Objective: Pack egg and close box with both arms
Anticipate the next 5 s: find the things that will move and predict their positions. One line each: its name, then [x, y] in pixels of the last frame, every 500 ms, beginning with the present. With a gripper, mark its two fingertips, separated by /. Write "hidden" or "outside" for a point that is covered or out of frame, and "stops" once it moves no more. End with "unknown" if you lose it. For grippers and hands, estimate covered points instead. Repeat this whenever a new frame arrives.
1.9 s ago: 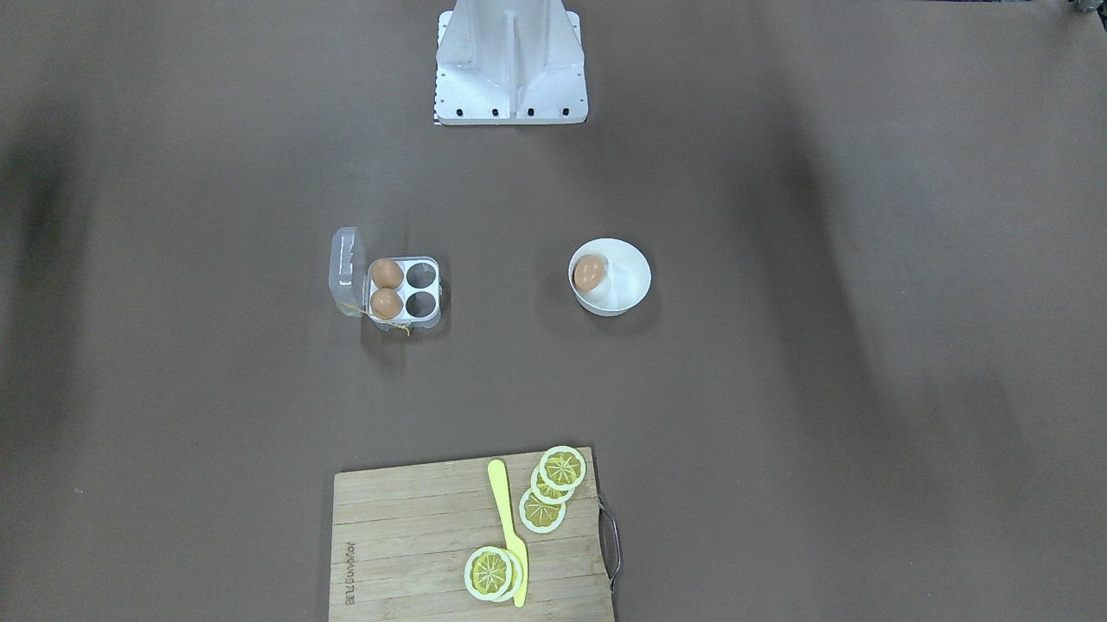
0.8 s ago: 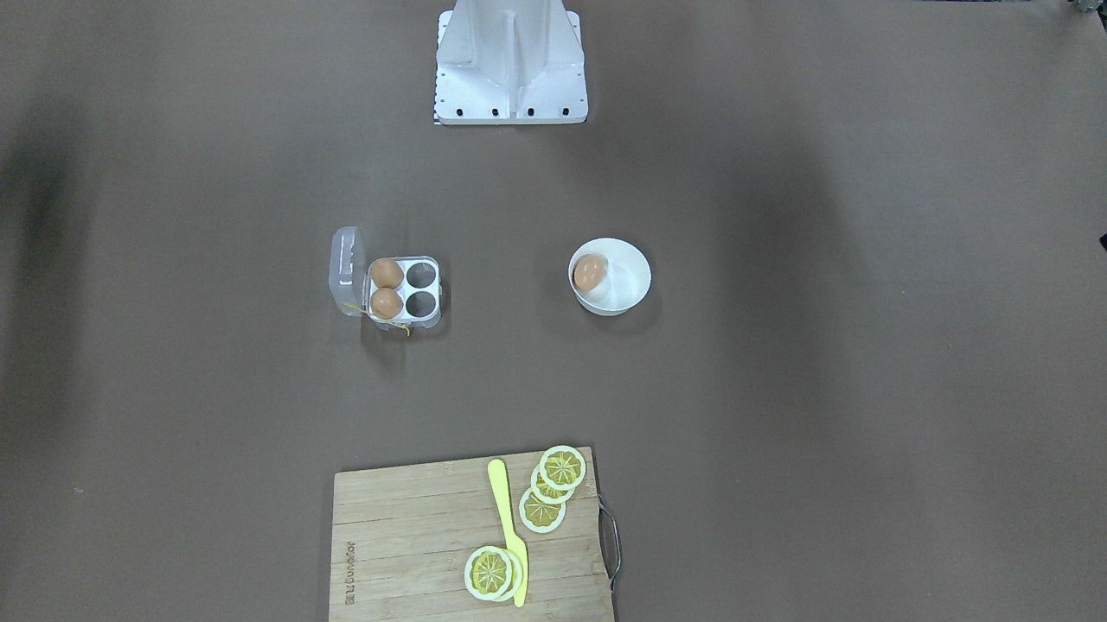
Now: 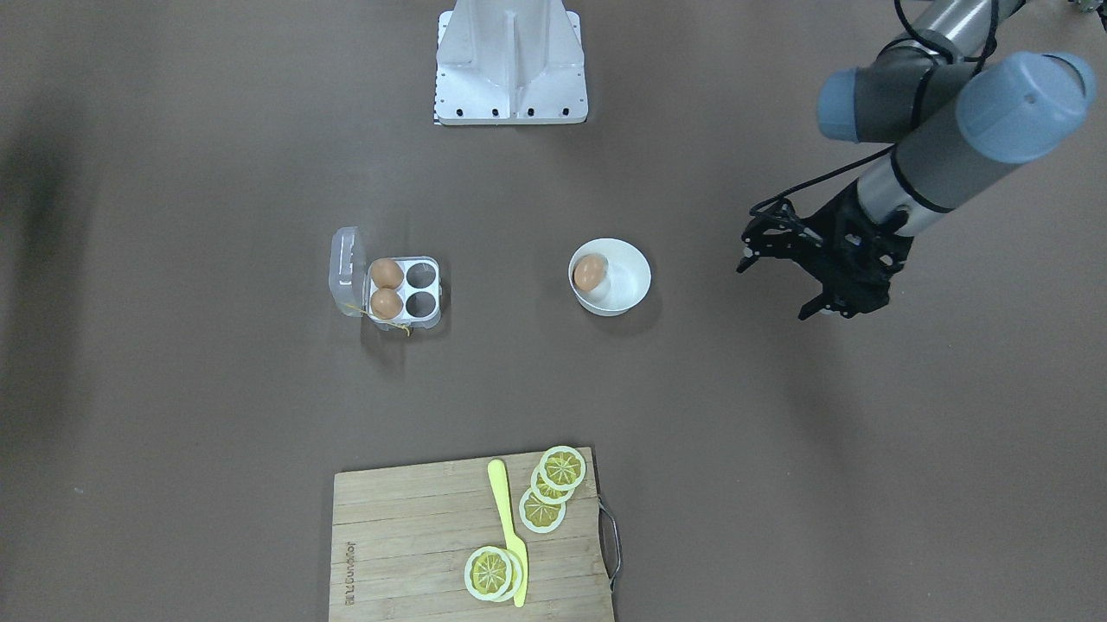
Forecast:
robot's left gripper: [804, 313]/[747, 270] [680, 296]/[632, 258] [627, 291]/[585, 258] [619, 298]/[581, 269] [621, 299]/[584, 270] [617, 294]/[580, 266] [618, 293]/[582, 266] [618, 293]/[583, 266] [617, 293]/[582, 266] [613, 301]/[581, 275] [604, 297]/[582, 280]

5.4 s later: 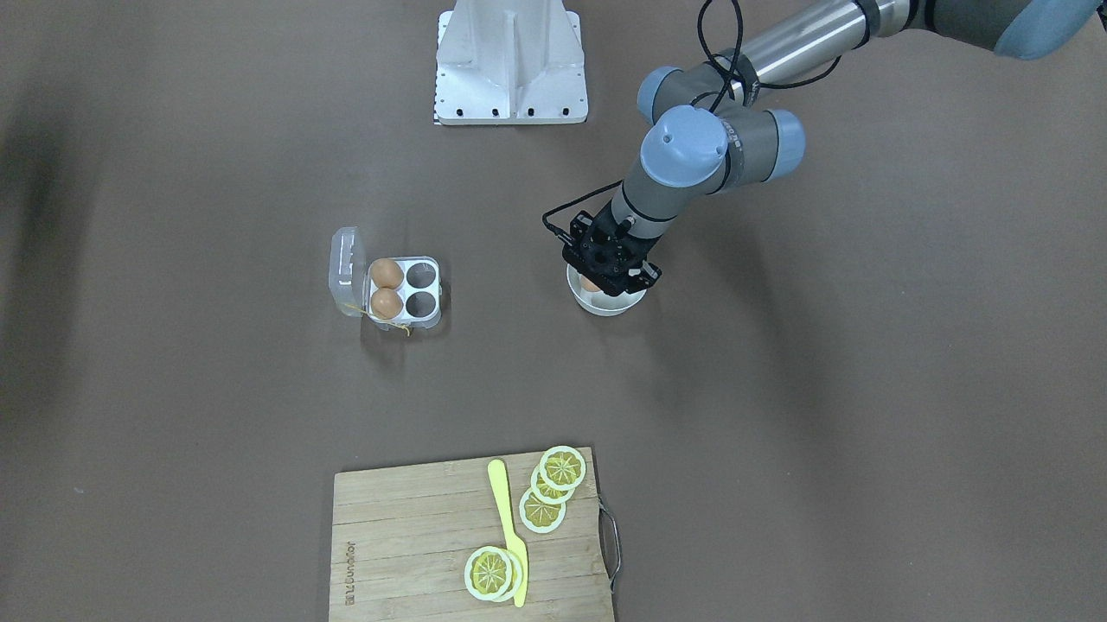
brown egg: [592, 275] [575, 261] [523, 268] [469, 286] [435, 303] [423, 300] [415, 292] [409, 286] [415, 296] stops
robot's left gripper: [604, 288]/[581, 270] [604, 265]/[580, 246] [536, 279]/[509, 257] [473, 312]/[445, 290] [446, 318]/[420, 296] [432, 298]/[408, 277] [423, 289]/[400, 269] [425, 299]/[402, 279] [423, 300]/[399, 278] [429, 305]/[382, 263] [509, 334]/[454, 292]

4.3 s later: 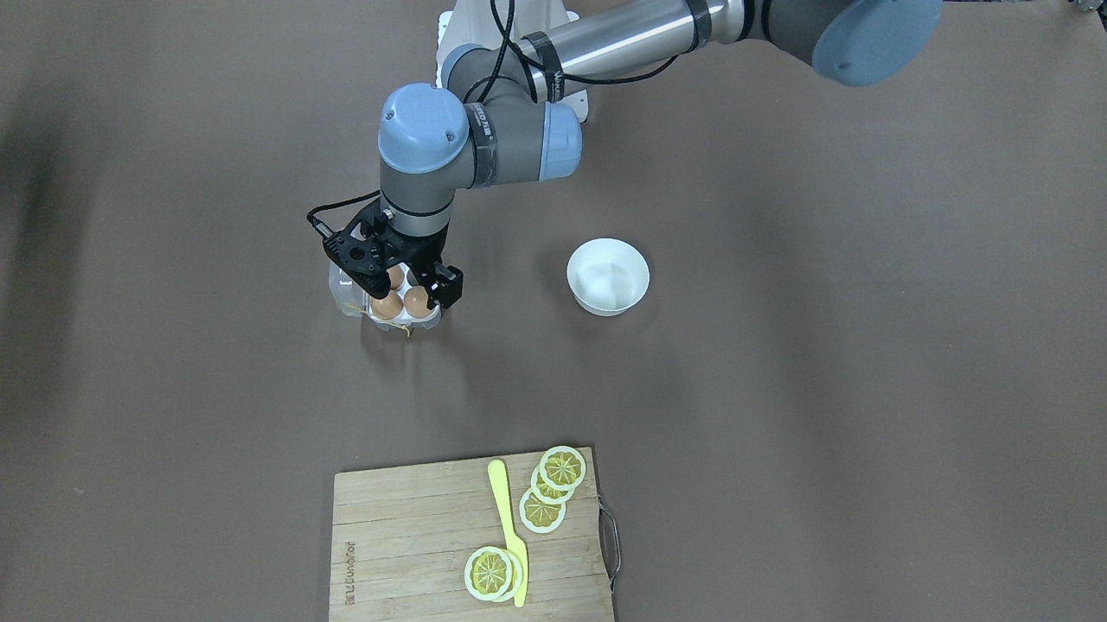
robot's left gripper: [428, 304]/[384, 265] [460, 319]/[408, 277] [613, 353]/[552, 311] [819, 363]/[752, 330] [1035, 337]/[966, 316] outside/[1099, 273] outside outside outside stops
robot's right gripper: outside outside outside outside outside outside [13, 263]/outside [175, 262]/[139, 280] [232, 266]/[220, 272] [279, 282]/[279, 283] [304, 288]/[304, 288]

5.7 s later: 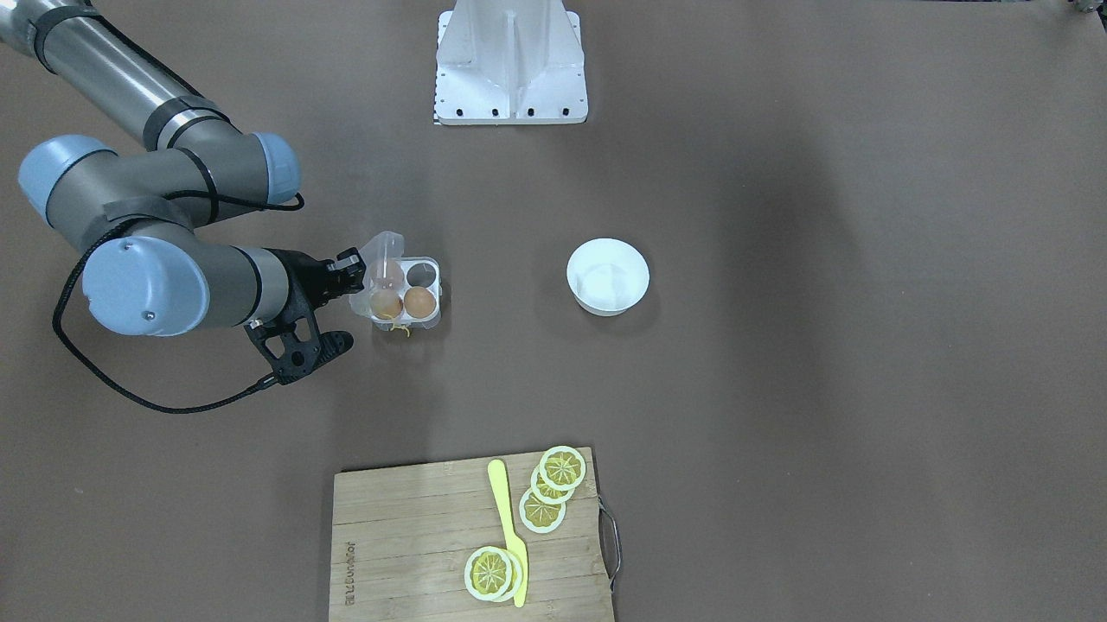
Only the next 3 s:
robot's right gripper: [350, 301]/[350, 301] [382, 304]/[381, 304] [352, 325]/[312, 341] [167, 366]/[98, 385] outside outside outside

